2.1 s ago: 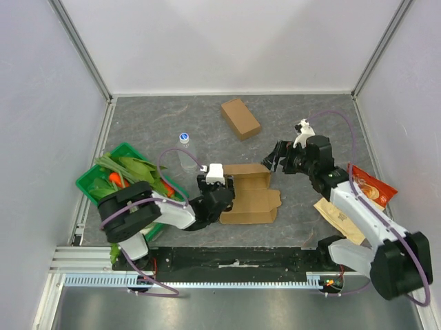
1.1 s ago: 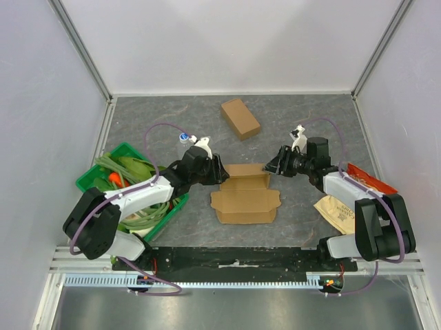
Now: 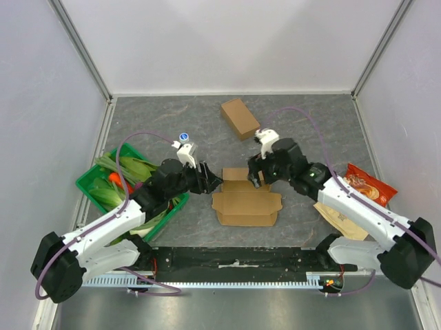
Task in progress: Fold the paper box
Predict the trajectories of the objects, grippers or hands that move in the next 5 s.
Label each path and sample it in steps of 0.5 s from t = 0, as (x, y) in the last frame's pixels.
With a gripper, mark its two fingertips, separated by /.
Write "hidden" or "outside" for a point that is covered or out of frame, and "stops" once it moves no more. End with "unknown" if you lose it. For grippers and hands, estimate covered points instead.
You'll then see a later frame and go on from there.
brown paper box with hinged lid: (247, 197) (247, 197) (247, 197) (248, 192) (260, 174) (264, 161) (259, 165) (258, 181) (254, 189) (250, 197) (248, 200)
robot's left gripper: (212, 178)/(222, 180) (197, 198)/(206, 196) (179, 200)/(188, 196) (171, 198)/(180, 194) (173, 179)/(183, 176) (230, 178)/(241, 187) (246, 169)/(254, 176) (244, 168)/(244, 168) (237, 180)/(237, 180) (239, 183)/(239, 183) (238, 173)/(240, 177)
robot's right gripper: (250, 176)/(266, 167) (235, 234)/(245, 216) (237, 227)/(240, 216) (241, 212)/(241, 212) (245, 168)/(245, 168) (257, 153)/(257, 153) (254, 158)/(254, 158) (268, 148)/(287, 158) (255, 169)/(266, 154) (248, 179)/(250, 167) (246, 176)/(246, 176)

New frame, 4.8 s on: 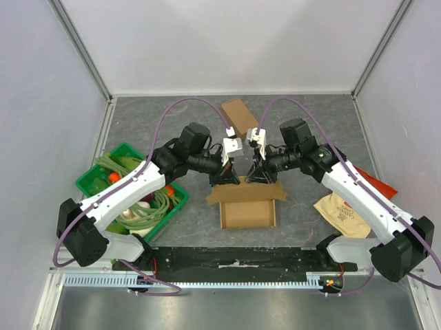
brown paper box with hinged lid: (247, 203) (249, 195) (249, 194) (248, 189) (248, 185) (247, 182) (247, 178) (245, 177) stops
robot's left gripper: (239, 182)/(239, 182) (212, 169)/(220, 176) (214, 179)/(218, 183) (217, 178)/(217, 178) (215, 177)/(215, 177) (217, 178)/(217, 178) (217, 171)/(217, 171) (216, 171)/(216, 171) (214, 173)/(214, 173) (212, 172)/(215, 173) (212, 177)/(214, 177)
robot's right gripper: (246, 179)/(246, 178) (249, 172)/(249, 172) (248, 172)/(248, 172) (249, 168)/(258, 156) (273, 167)/(283, 161) (274, 166)/(275, 165) (275, 166)/(275, 166) (274, 166)/(277, 165) (276, 167)/(276, 167) (271, 159)/(281, 154) (267, 158)/(270, 156)

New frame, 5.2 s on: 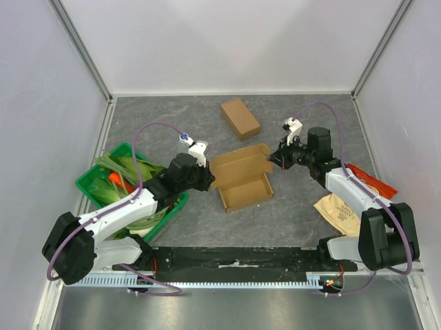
brown paper box with hinged lid: (243, 177) (245, 172) (250, 167) (249, 172) (248, 176) (249, 179) (251, 179) (249, 182) (249, 187) (247, 191) (238, 196)
robot's left gripper: (213, 177)/(213, 177) (220, 168)/(220, 168) (227, 158)/(227, 158) (224, 163)/(224, 163) (224, 170)/(224, 170) (225, 172)/(225, 172) (230, 173)/(230, 173) (227, 176)/(227, 176) (228, 179)/(228, 179) (227, 183)/(227, 183) (211, 197)/(222, 199)
robot's right gripper: (267, 158)/(267, 158) (271, 155)/(271, 155) (276, 160)/(276, 160) (273, 164)/(273, 164) (272, 172)/(272, 172) (274, 178)/(274, 178) (274, 179)/(274, 179) (265, 182)/(277, 183) (254, 148)/(273, 149) (231, 169)/(240, 174) (230, 173)/(237, 177)

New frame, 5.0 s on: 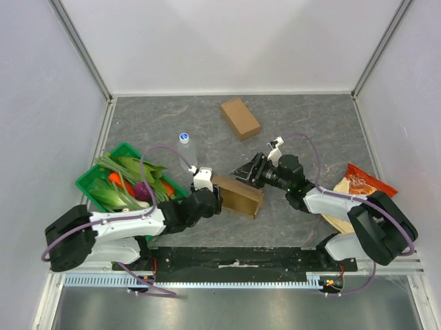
brown paper box with hinged lid: (238, 196) (236, 197) (234, 200) (237, 199) (237, 199) (238, 200) (241, 202) (242, 197) (242, 192) (243, 195) (246, 201)
robot's left gripper: (211, 197)/(222, 199) (211, 206)/(217, 208) (225, 171)/(228, 171) (225, 196)/(226, 196) (215, 188)/(230, 189) (202, 188)/(218, 187) (207, 193)/(224, 192) (221, 200)/(231, 198) (223, 193)/(229, 189) (219, 201)/(224, 193) (218, 206)/(226, 192)
robot's right gripper: (230, 173)/(237, 177) (224, 179)/(231, 177) (226, 198)/(232, 195) (250, 197)/(257, 196) (268, 201)/(275, 201) (261, 197)/(266, 197) (267, 196)/(268, 196) (268, 195)/(270, 196) (234, 200)/(250, 183) (236, 219)/(243, 197) (240, 209)/(244, 195)

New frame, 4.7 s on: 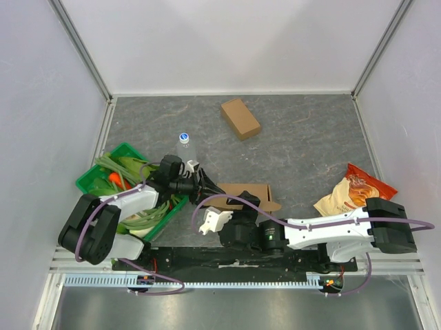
robot's left gripper: (220, 204)/(225, 195) (210, 201)/(220, 191) (194, 186)/(206, 186) (207, 181)/(219, 186) (216, 180)/(219, 182) (218, 181)/(218, 181) stops
robot's right gripper: (238, 210)/(244, 192) (241, 210)/(246, 196) (242, 207)/(246, 195) (237, 207)/(241, 195) (237, 206)/(240, 194) (235, 206)/(241, 191) (236, 206)/(242, 189) (236, 205)/(243, 187) (235, 204)/(244, 186) (232, 199)/(244, 184) (231, 196)/(246, 183)

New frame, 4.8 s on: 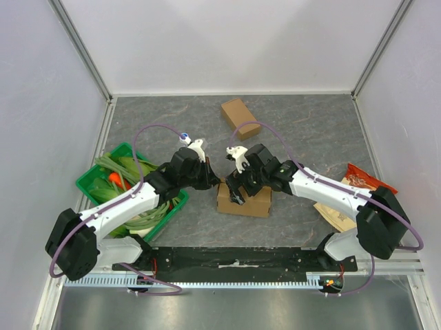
robot's left gripper: (220, 181)/(220, 181) (220, 183)/(220, 183) (220, 184)/(220, 184) (222, 186)/(222, 186) (221, 187)/(221, 187) (222, 186)/(222, 186) (223, 188)/(223, 188) (220, 195)/(221, 195) (211, 192)/(221, 193) (218, 189)/(220, 190) (219, 188)/(219, 188)
robot's right gripper: (232, 198)/(246, 185) (233, 195)/(249, 182) (236, 192)/(253, 180) (238, 194)/(255, 182) (236, 194)/(255, 182) (237, 194)/(256, 182) (238, 194)/(256, 182) (237, 195)/(255, 183) (238, 195)/(255, 183) (237, 196)/(255, 183) (241, 192)/(261, 182)

